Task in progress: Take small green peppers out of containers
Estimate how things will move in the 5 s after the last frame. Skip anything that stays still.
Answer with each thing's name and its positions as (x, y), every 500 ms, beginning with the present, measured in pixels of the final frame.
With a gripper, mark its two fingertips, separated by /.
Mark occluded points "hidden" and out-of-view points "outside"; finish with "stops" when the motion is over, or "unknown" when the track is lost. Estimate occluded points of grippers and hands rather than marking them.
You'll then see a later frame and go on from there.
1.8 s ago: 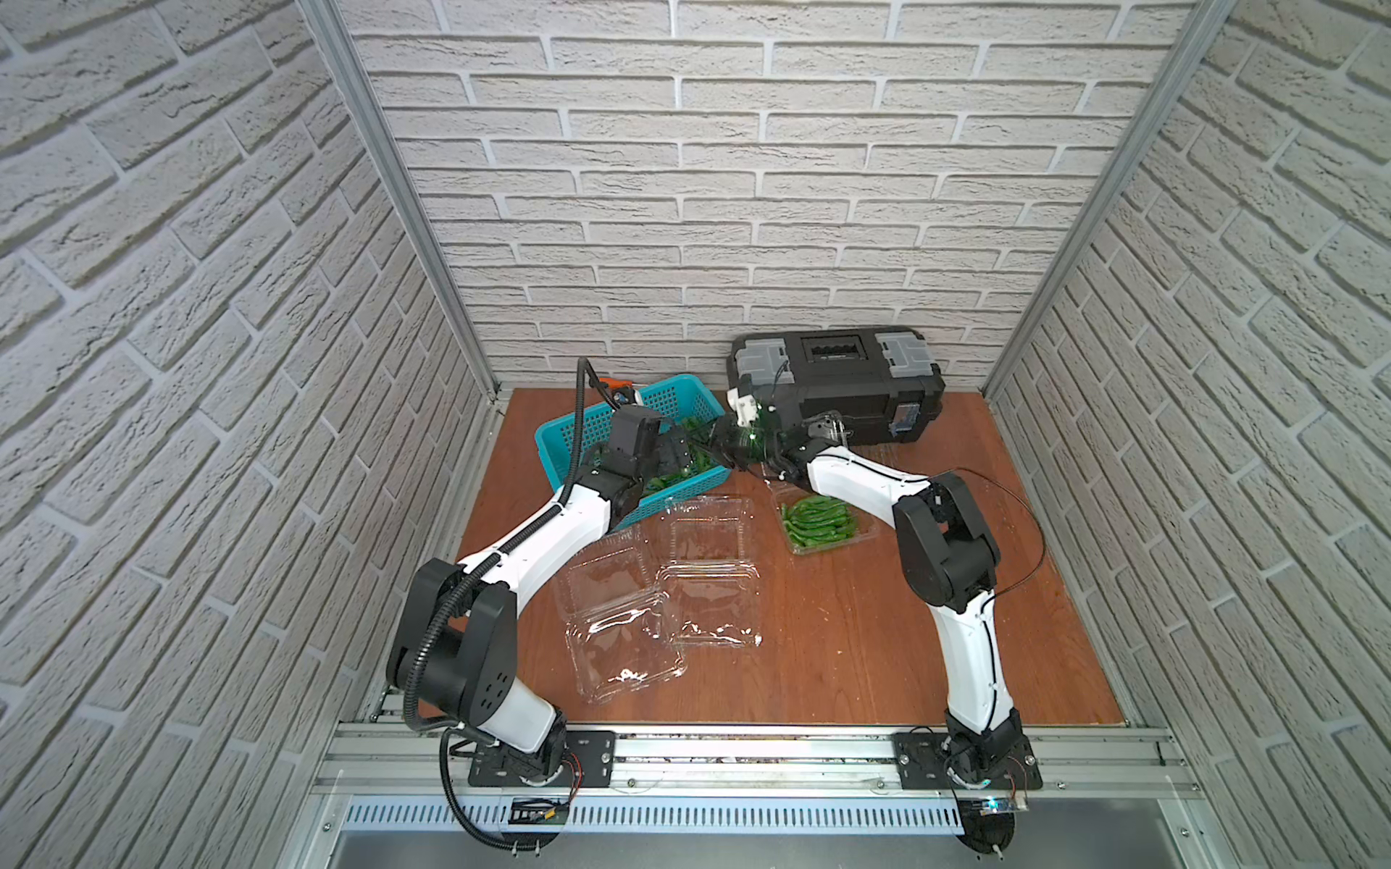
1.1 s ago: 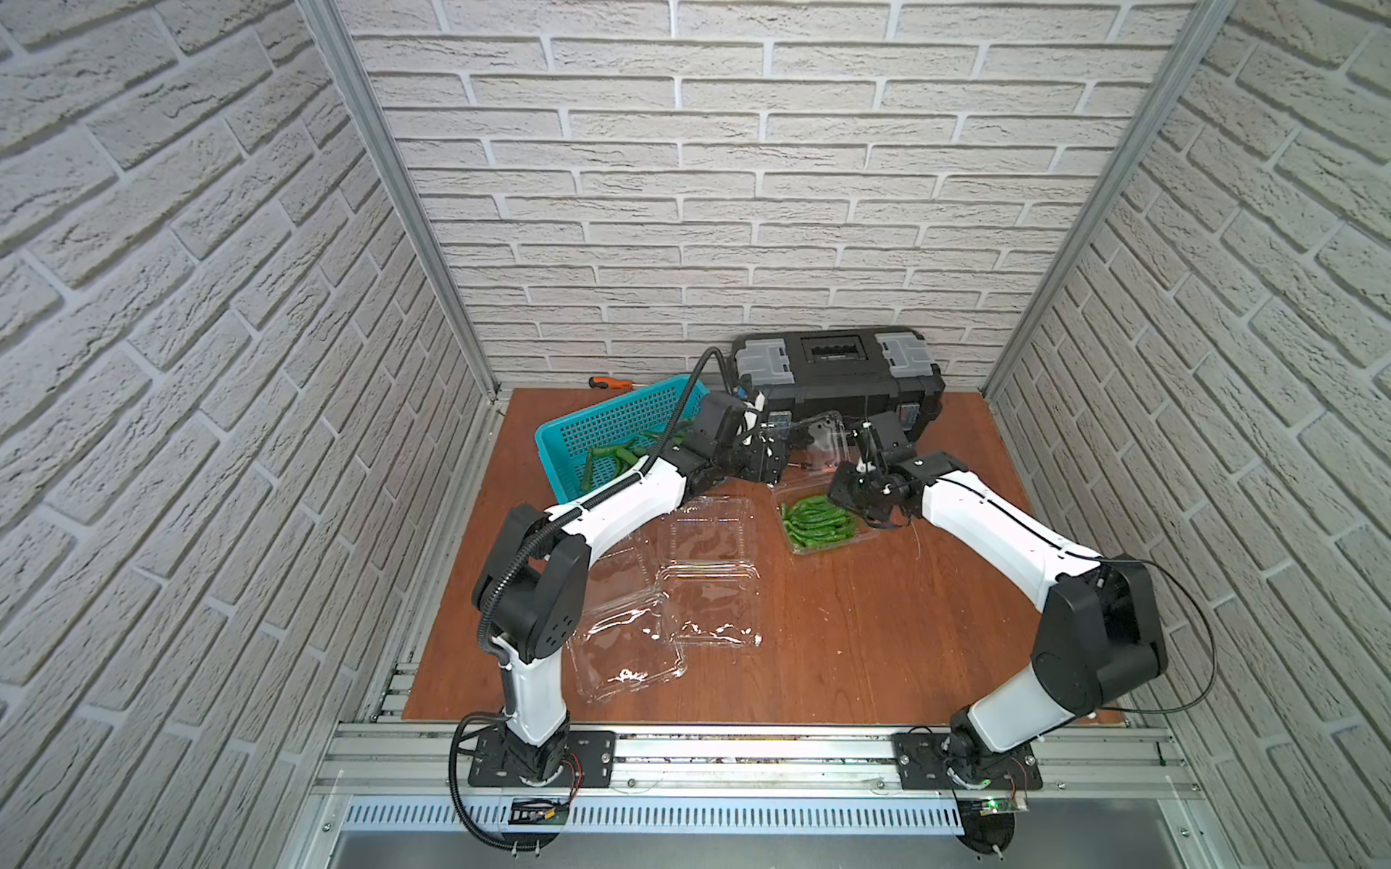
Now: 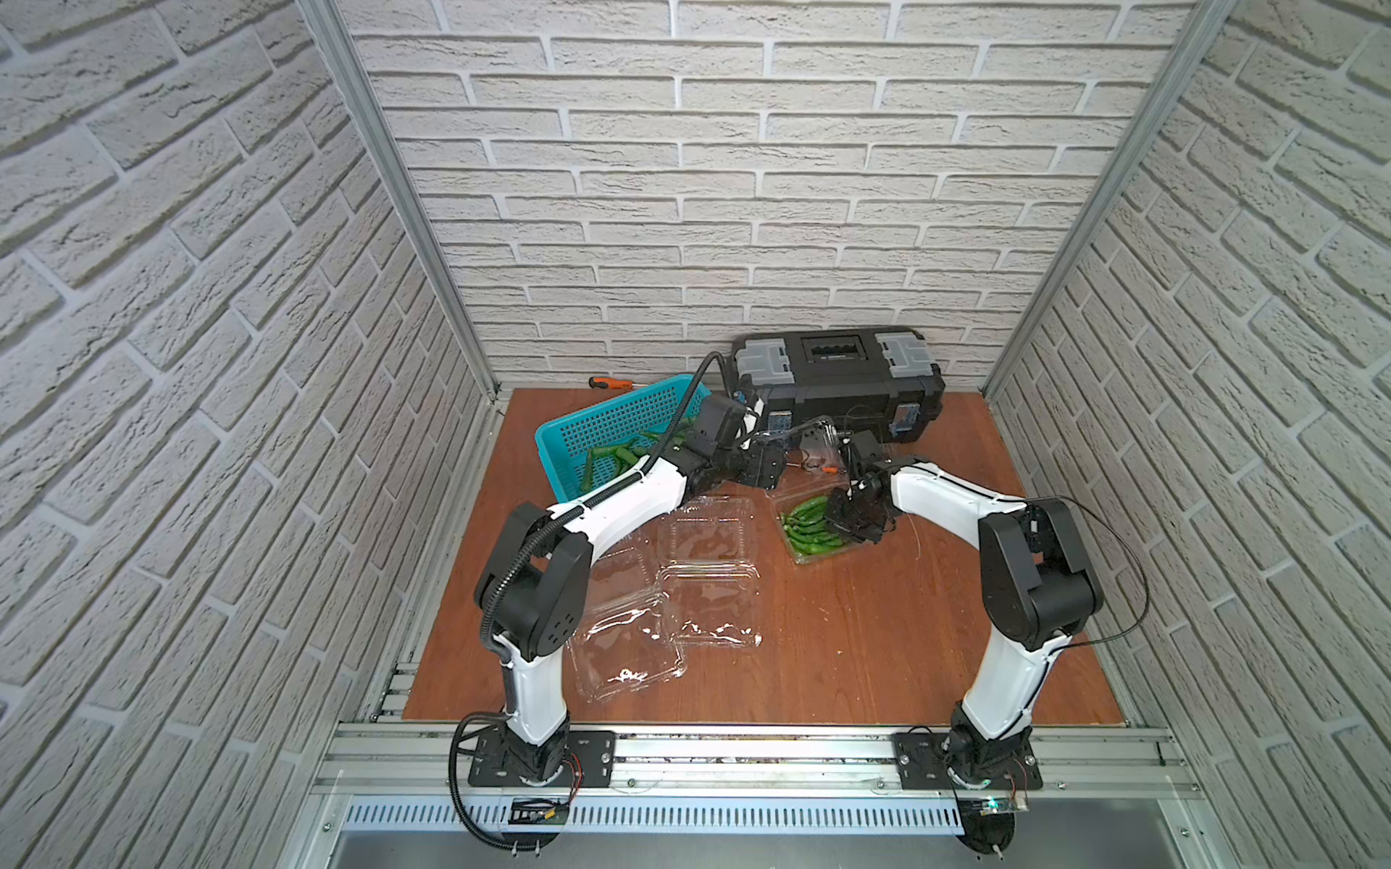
small green pepper: (828, 515) (830, 513) (808, 490) (716, 427) (697, 433) (693, 434) (693, 434) hidden hidden hidden (693, 434)
small green pepper: (817, 524) (817, 524) (817, 524) (817, 524) (817, 524) (819, 528) (819, 528) (813, 507) (803, 472) (711, 434) (678, 454)
robot's left gripper: (740, 456)/(784, 462) (740, 456)/(785, 462) (693, 463)/(739, 459) (667, 449)/(716, 444) (795, 470)/(830, 491) (812, 526)/(830, 542) (820, 536)/(821, 537) (825, 530)/(826, 532) (792, 490)/(794, 490) (679, 421)/(701, 419) (673, 448)/(694, 442)
robot's right gripper: (831, 527)/(839, 531) (837, 517)/(839, 518) (806, 479)/(808, 480) (720, 425)/(732, 430) (855, 466)/(864, 475) (865, 488)/(875, 496) (868, 486)/(877, 495) (862, 491)/(871, 499) (854, 495)/(863, 502) (817, 514)/(828, 519) (823, 521)/(834, 526)

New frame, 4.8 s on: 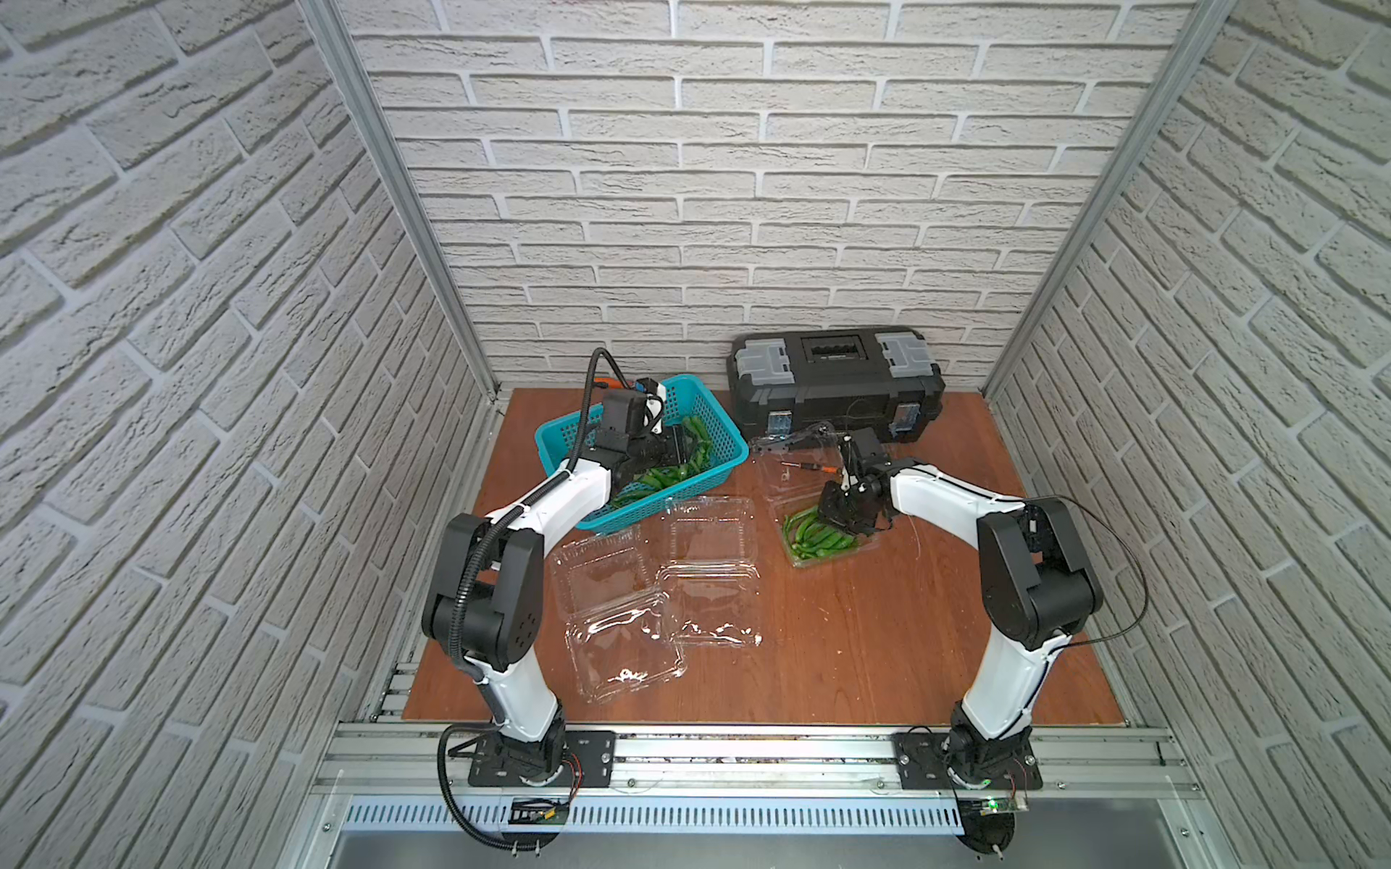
small green pepper: (819, 521) (821, 521) (810, 507) (781, 471) (752, 434) (693, 441) stops
robot's left gripper: (674, 445)/(696, 439) (678, 447)/(700, 440) (683, 446)/(706, 440) (685, 446)/(711, 439) (664, 453)/(694, 444) (646, 451)/(680, 442) (799, 476)/(822, 491) (824, 535)/(836, 546) (824, 542)/(831, 549) stops
robot's right gripper: (819, 517)/(830, 522) (823, 518)/(833, 523) (816, 513)/(826, 519) (821, 522)/(824, 523) (800, 467)/(803, 468) (707, 412)/(715, 417) (834, 453)/(842, 460) (871, 488)/(879, 496) stops

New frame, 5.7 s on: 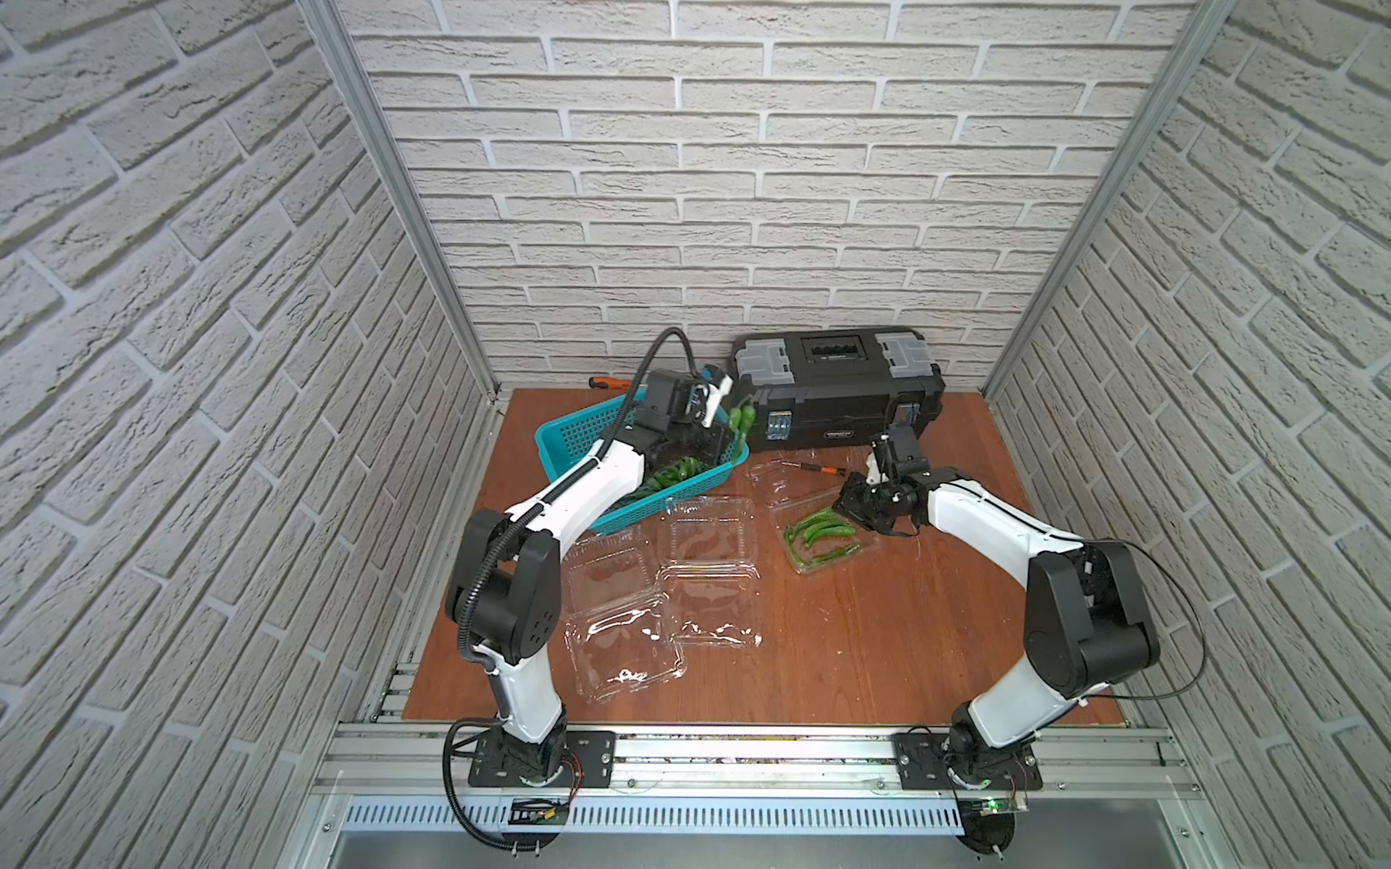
small green pepper: (741, 417) (698, 450) stops
small green pepper: (806, 524) (806, 524) (804, 526) (802, 528) (802, 528) (802, 528) (802, 531) (802, 537) (790, 495) (735, 427) (695, 441)
robot's left gripper: (724, 433)/(728, 434) (654, 465)/(686, 455) (652, 459)/(684, 448) (651, 458)/(683, 448) (643, 458)/(676, 446) (640, 459)/(674, 445) (641, 464)/(675, 449) (643, 464)/(677, 450) (643, 466)/(678, 452) (634, 469)/(668, 453) (628, 468)/(666, 451)
robot's right gripper: (832, 505)/(841, 511) (820, 523)/(832, 531) (826, 531)/(836, 537) (827, 526)/(829, 527) (725, 425)/(732, 428) (760, 465)/(771, 469) (816, 527)/(830, 532) (817, 538)/(820, 539) (808, 490)/(810, 491) (710, 399)/(718, 401) (760, 449)/(773, 452)

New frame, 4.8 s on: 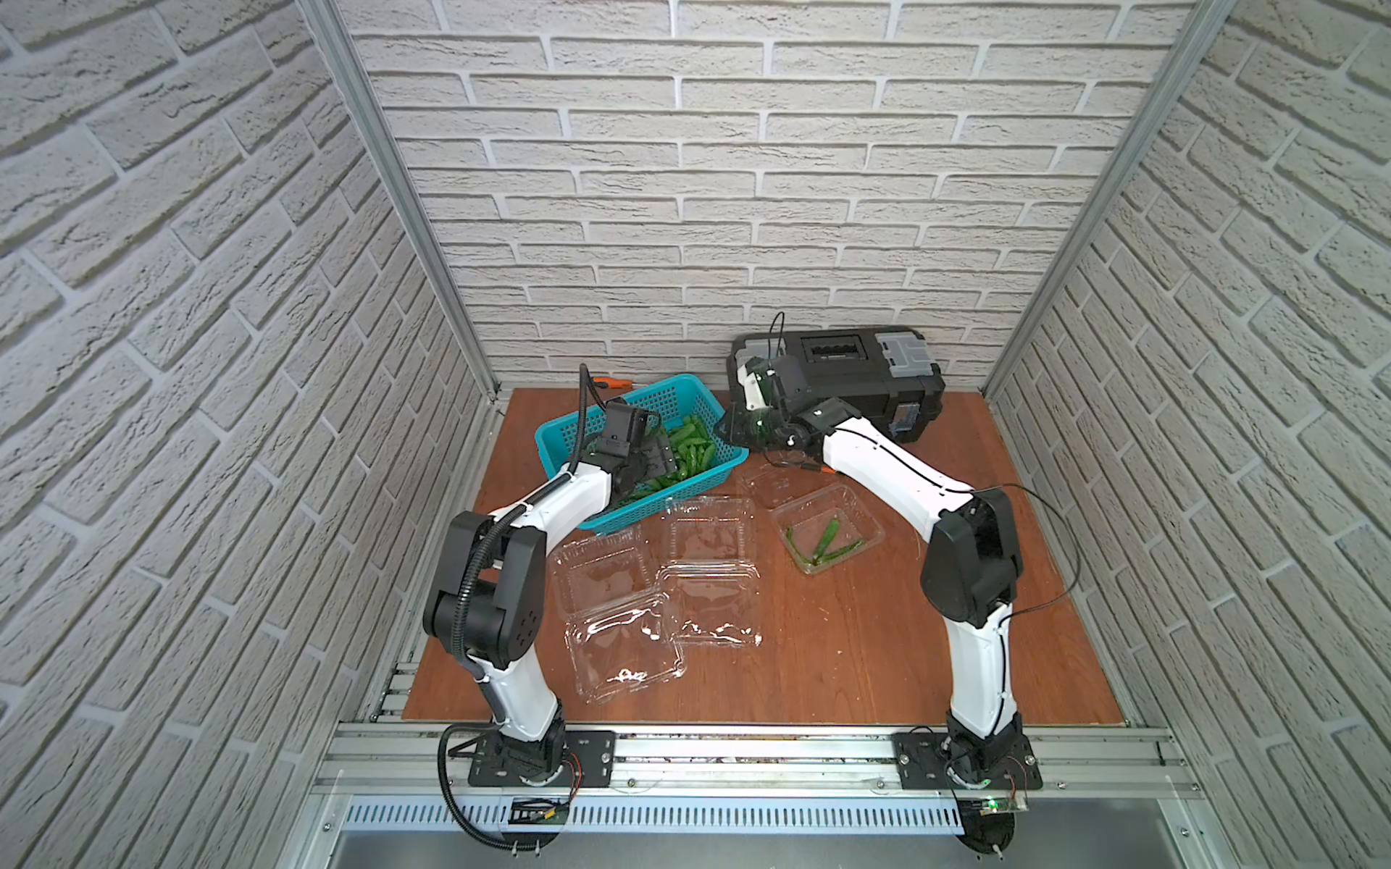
small green pepper: (839, 552) (839, 552) (831, 548) (770, 497) (710, 445) (688, 444) stops
small green pepper: (824, 541) (824, 541) (821, 545) (807, 541) (794, 537) (791, 537) (791, 537) (795, 542) (788, 531) (719, 446) (695, 447)
robot's right gripper: (718, 428)/(729, 430) (822, 513)/(836, 518) (820, 534)/(829, 538) (817, 524)/(820, 525) (716, 414)/(728, 419) (764, 462)/(777, 465) (803, 520)/(821, 526) (799, 525)/(810, 529) (801, 523)/(803, 524) (727, 414)/(731, 417) (730, 443)/(739, 447)

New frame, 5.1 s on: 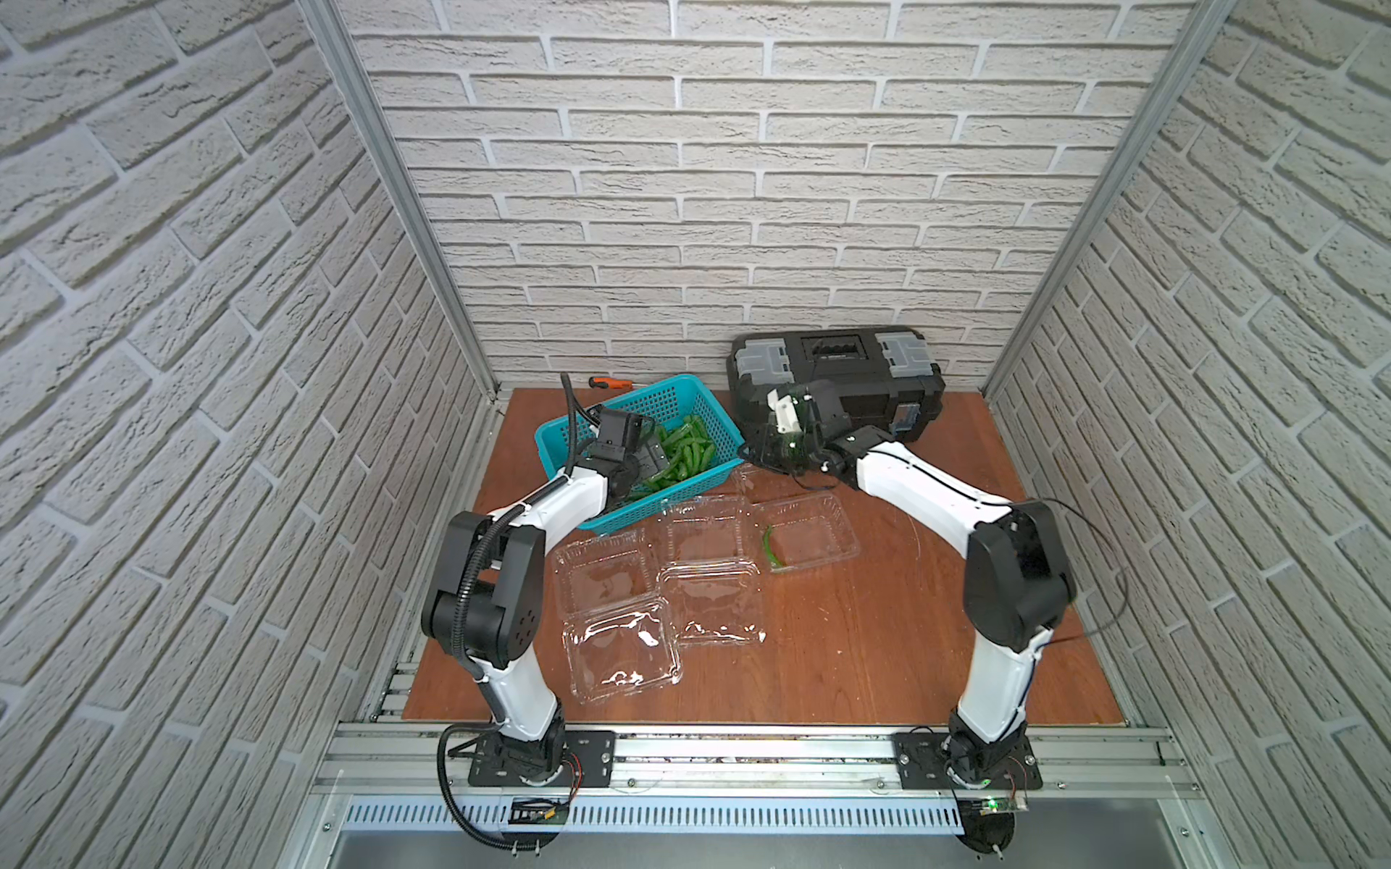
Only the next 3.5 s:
small green pepper: (769, 550) (769, 550) (771, 548) (754, 495) (732, 430) (699, 443) stops
robot's left gripper: (614, 476)/(653, 451) (619, 480)/(657, 454) (619, 480)/(658, 454) (620, 480)/(658, 454) (612, 472)/(651, 446) (562, 465)/(608, 440) (451, 533)/(500, 499) (494, 529)/(545, 511)
robot's right gripper: (741, 452)/(751, 455) (772, 528)/(784, 529) (767, 551)/(778, 550) (783, 545)/(784, 545) (740, 443)/(742, 443) (765, 450)/(779, 451) (919, 475)/(938, 479) (909, 514)/(939, 516)

